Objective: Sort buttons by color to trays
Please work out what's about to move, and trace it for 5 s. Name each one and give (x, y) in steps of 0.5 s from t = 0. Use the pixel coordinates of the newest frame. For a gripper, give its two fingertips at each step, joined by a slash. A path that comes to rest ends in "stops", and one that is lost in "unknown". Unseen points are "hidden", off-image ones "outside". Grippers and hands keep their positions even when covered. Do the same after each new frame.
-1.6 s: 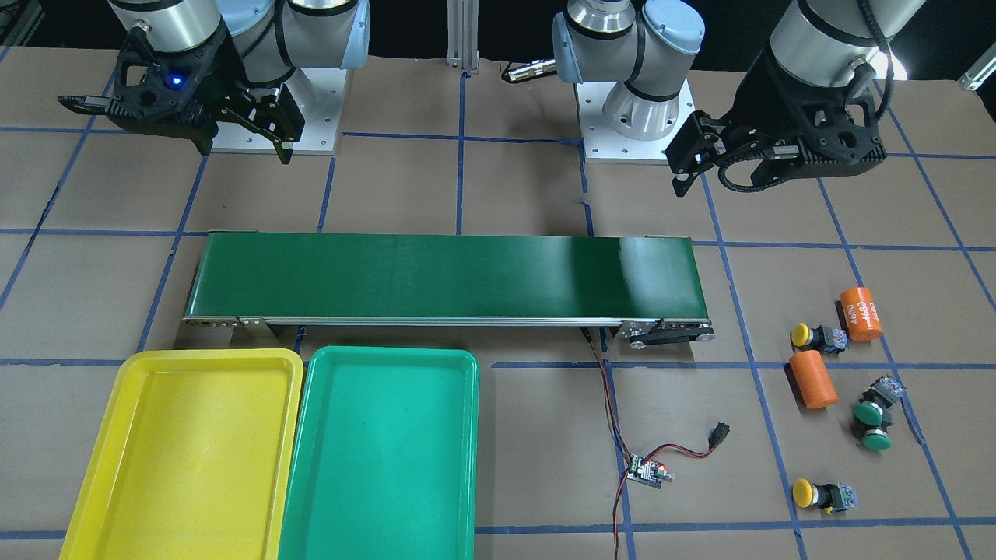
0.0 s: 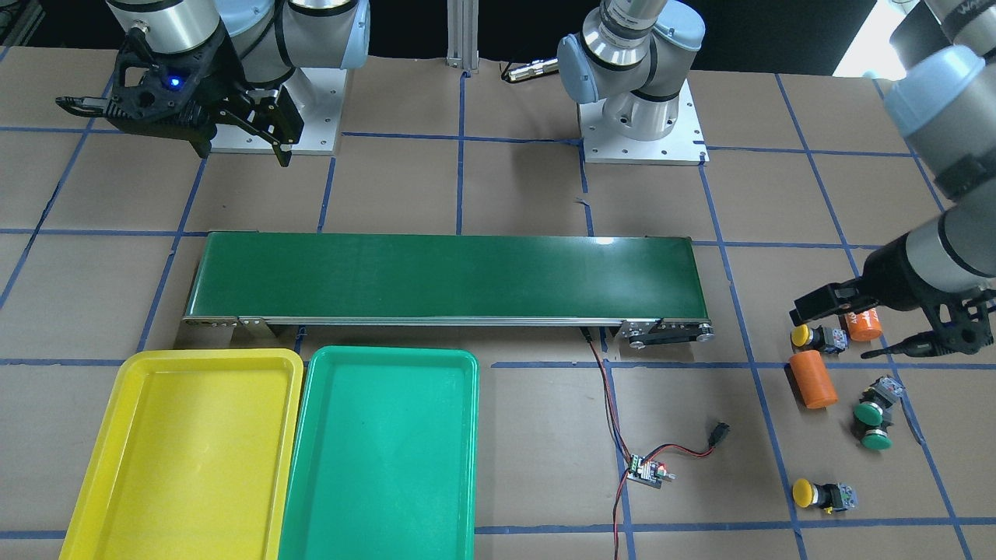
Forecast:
plain orange cylinder: (812, 380) (812, 380) (812, 380) (816, 381) (800, 370) (744, 333) (689, 296) (644, 263) (632, 268) (625, 270) (618, 272)
robot's left gripper: (847, 310)/(792, 320) (865, 350)/(811, 354) (853, 374)/(802, 376) (835, 376)/(790, 379) (814, 381)/(788, 381) (776, 367)/(745, 356) (701, 301)/(678, 279) (655, 274)/(641, 249) (645, 279)/(630, 251) (666, 296)/(636, 251) (775, 362)/(737, 307)

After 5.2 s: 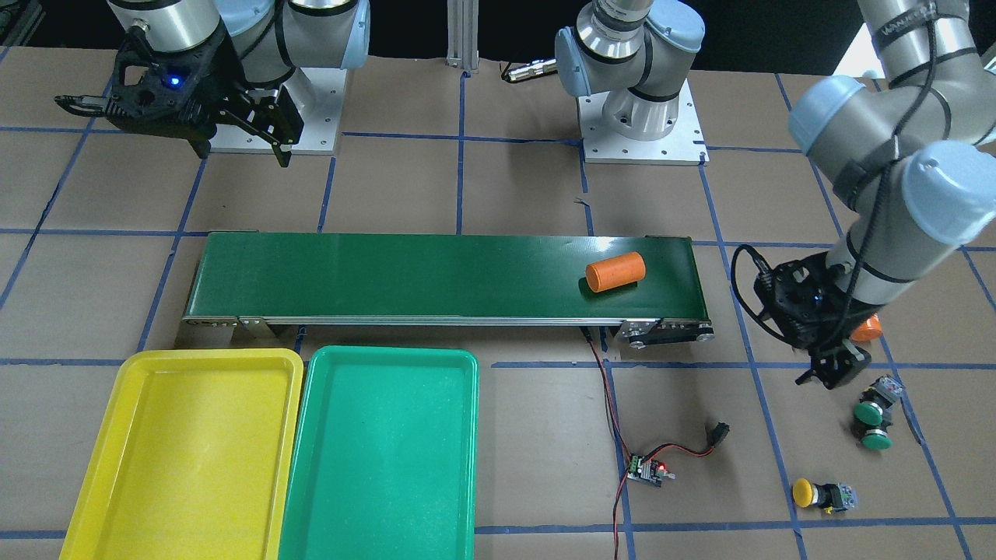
plain orange cylinder: (615, 272) (604, 272) (593, 272) (582, 272) (572, 272) (561, 272) (550, 272) (539, 272) (529, 272) (520, 272) (511, 272)
yellow push button: (823, 496) (823, 496) (823, 494) (822, 488) (821, 482) (800, 449) (754, 381) (698, 335) (657, 312) (616, 289) (606, 288)
robot's left gripper: (816, 402)/(782, 343) (853, 486)/(828, 422) (858, 527)/(833, 464) (838, 522)/(816, 462) (830, 511)/(812, 462) (826, 491)/(814, 463) (761, 401)/(750, 374) (683, 309)/(672, 286) (640, 292)/(630, 270) (650, 297)/(626, 252) (747, 312)/(715, 262)

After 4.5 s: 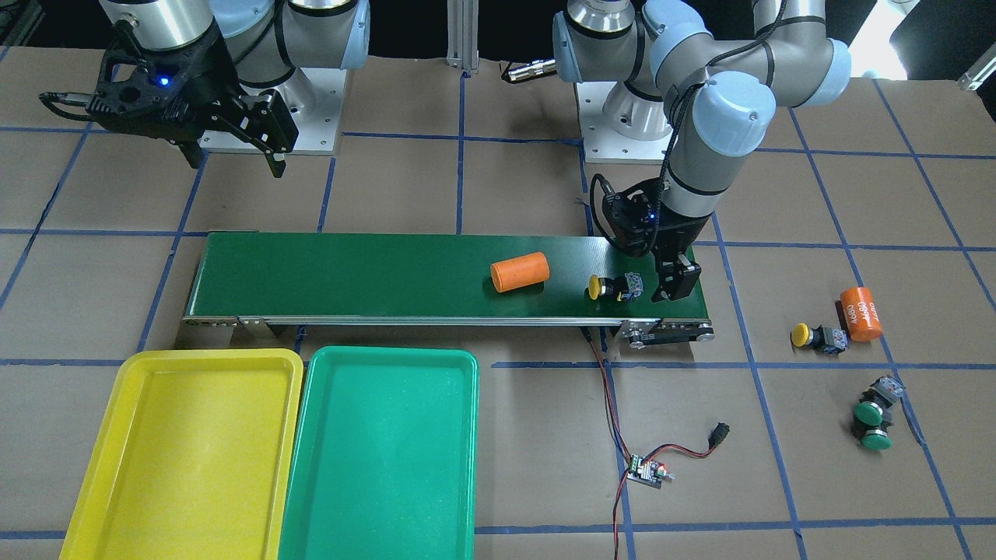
plain orange cylinder: (520, 272) (511, 272) (502, 272) (493, 272) (479, 272) (466, 272) (452, 272) (438, 272) (430, 271) (417, 271) (403, 271)
yellow push button: (615, 288) (606, 288) (597, 288) (588, 288) (575, 288) (562, 288) (548, 288) (535, 288) (525, 286) (512, 286) (498, 286)
yellow push button: (819, 338) (819, 338) (819, 338) (819, 338) (819, 338) (819, 338) (796, 322) (760, 297) (683, 279) (648, 275) (624, 274)
robot's left gripper: (651, 297)/(627, 252) (751, 313)/(719, 263) (821, 334)/(795, 283) (840, 348)/(821, 299) (834, 364)/(816, 316) (824, 365)/(809, 321) (822, 347)/(813, 325) (765, 315)/(754, 291) (665, 287)/(655, 264) (634, 286)/(619, 251) (679, 302)/(652, 255)

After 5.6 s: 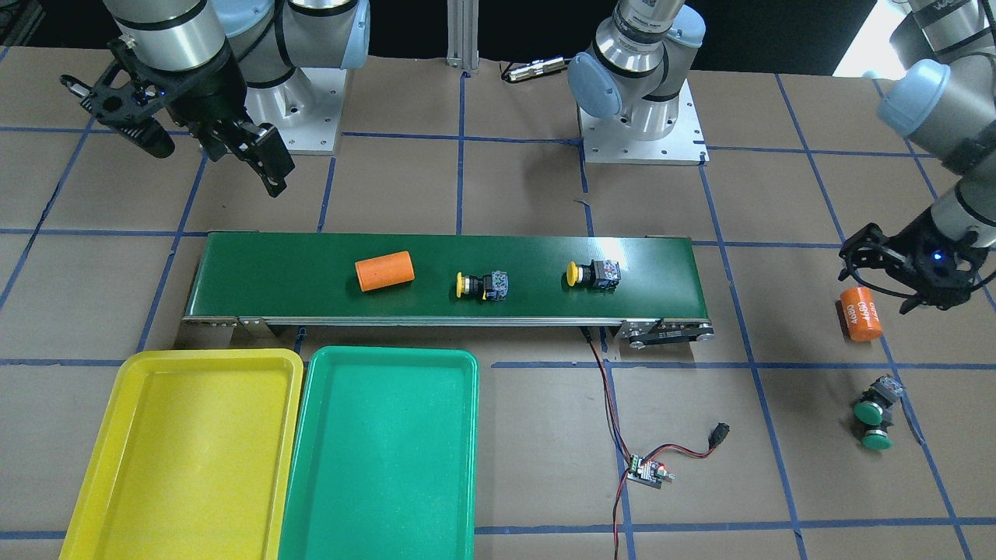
plain orange cylinder: (384, 271) (372, 271) (361, 271) (350, 271) (338, 271) (326, 271) (314, 271) (301, 271) (290, 270) (280, 270) (270, 269)
orange cylinder with white lettering: (859, 313) (862, 315) (863, 315) (859, 309) (769, 292) (681, 278) (650, 274) (618, 270) (601, 270) (592, 270) (582, 271)
yellow push button: (481, 286) (470, 286) (459, 286) (448, 286) (437, 286) (426, 286) (413, 285) (401, 285) (390, 285) (379, 285) (368, 285)
yellow push button: (593, 274) (582, 274) (571, 274) (560, 274) (550, 274) (539, 274) (528, 274) (516, 274) (505, 274) (495, 274) (484, 274)
robot's left gripper: (890, 311)/(835, 280) (903, 336)/(850, 319) (868, 327)/(826, 317) (860, 316)/(831, 309) (761, 303)/(733, 287) (647, 279)/(628, 256) (621, 272)/(609, 247) (619, 276)/(607, 243) (673, 291)/(643, 244) (835, 332)/(783, 290) (925, 387)/(868, 348)
robot's right gripper: (276, 191)/(222, 159) (274, 220)/(249, 173) (275, 221)/(252, 174) (276, 221)/(252, 174) (276, 221)/(252, 174) (276, 221)/(252, 174) (276, 220)/(252, 173) (276, 221)/(251, 174) (280, 220)/(255, 173) (299, 239)/(276, 192) (331, 275)/(315, 229)

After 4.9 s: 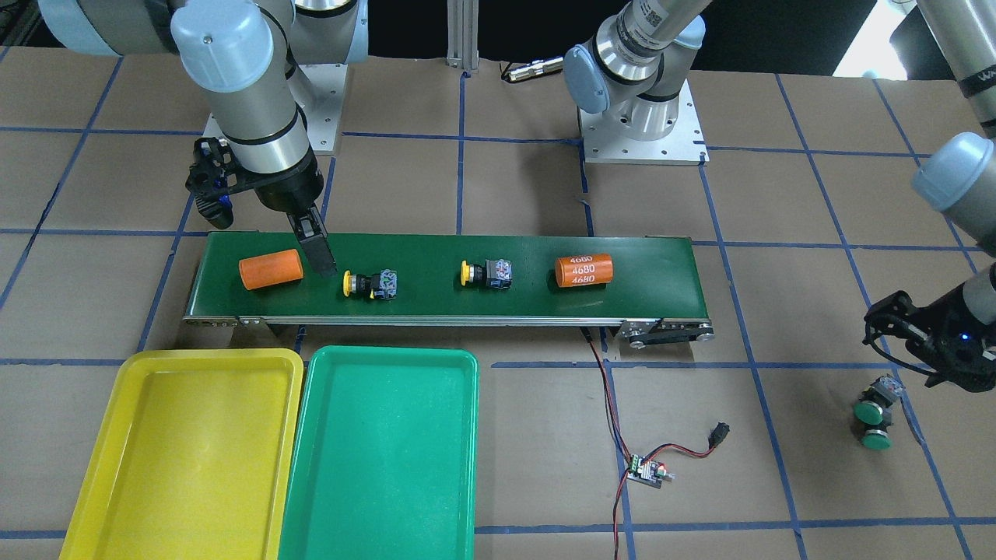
plain orange cylinder: (271, 269) (260, 271) (250, 273) (240, 274) (229, 275) (219, 275) (208, 275) (193, 281) (160, 307) (142, 322) (137, 327)
orange cylinder with white lettering: (584, 271) (574, 271) (565, 271) (556, 271) (547, 271) (537, 271) (527, 271) (518, 271) (507, 271) (497, 271) (487, 271)
yellow push button: (369, 285) (359, 285) (349, 285) (335, 292) (317, 309) (298, 325) (250, 367) (200, 413) (203, 425) stops
yellow push button: (486, 274) (476, 274) (466, 274) (456, 274) (447, 273) (438, 272) (428, 272) (418, 272) (408, 272) (397, 272) (386, 272)
green push button: (878, 400) (879, 400) (880, 401) (846, 381) (771, 338) (695, 294) (645, 275) (614, 271) (604, 271) (594, 271) (585, 271)
robot's left gripper: (920, 382)/(863, 343) (925, 411)/(869, 376) (904, 407)/(852, 375) (891, 398)/(867, 384) (837, 351)/(812, 340) (704, 285)/(679, 280) (636, 254)/(613, 254) (635, 257)/(606, 258) (723, 286)/(666, 289) (863, 343)/(808, 350) (930, 411)/(873, 413)
robot's right gripper: (328, 272)/(312, 226) (340, 289)/(325, 243) (345, 299)/(329, 253) (346, 302)/(331, 258) (344, 295)/(336, 274) (325, 322)/(316, 302) (234, 399)/(224, 377) (209, 424)/(197, 402) (207, 425)/(175, 380) (223, 371)/(191, 323) (290, 304)/(259, 254)

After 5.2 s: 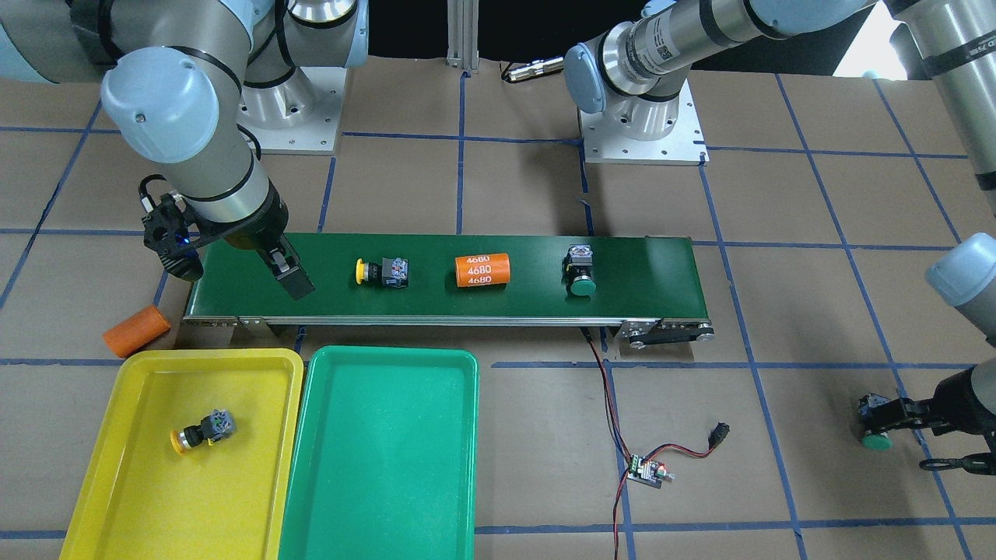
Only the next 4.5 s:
orange cylinder with white lettering: (482, 271) (472, 271) (461, 271) (451, 271) (442, 270) (433, 270) (424, 269) (413, 269) (402, 269) (394, 269)
yellow push button: (381, 272) (371, 272) (361, 272) (351, 272) (341, 272) (330, 271) (320, 271) (274, 321) (220, 386) (179, 434)
green push button: (580, 271) (570, 271) (560, 271) (550, 271) (542, 271) (533, 271) (525, 271) (514, 271) (503, 271) (495, 271)
green push button: (875, 422) (867, 410) (859, 399) (851, 387) (785, 353) (712, 317) (639, 280) (616, 273) (605, 273) (598, 274)
robot's left gripper: (929, 430)/(872, 429) (906, 432)/(851, 421) (884, 413)/(853, 406) (858, 382)/(833, 377) (774, 316)/(748, 314) (666, 268)/(642, 269) (630, 258)/(607, 261) (659, 263)/(608, 268) (701, 232)/(634, 237) (709, 193)/(640, 197)
robot's right gripper: (304, 290)/(275, 241) (322, 290)/(300, 241) (343, 301)/(325, 255) (347, 299)/(330, 252) (345, 291)/(329, 244) (340, 287)/(325, 240) (330, 280)/(322, 257) (292, 309)/(282, 286) (240, 408)/(227, 383) (191, 444)/(177, 420)

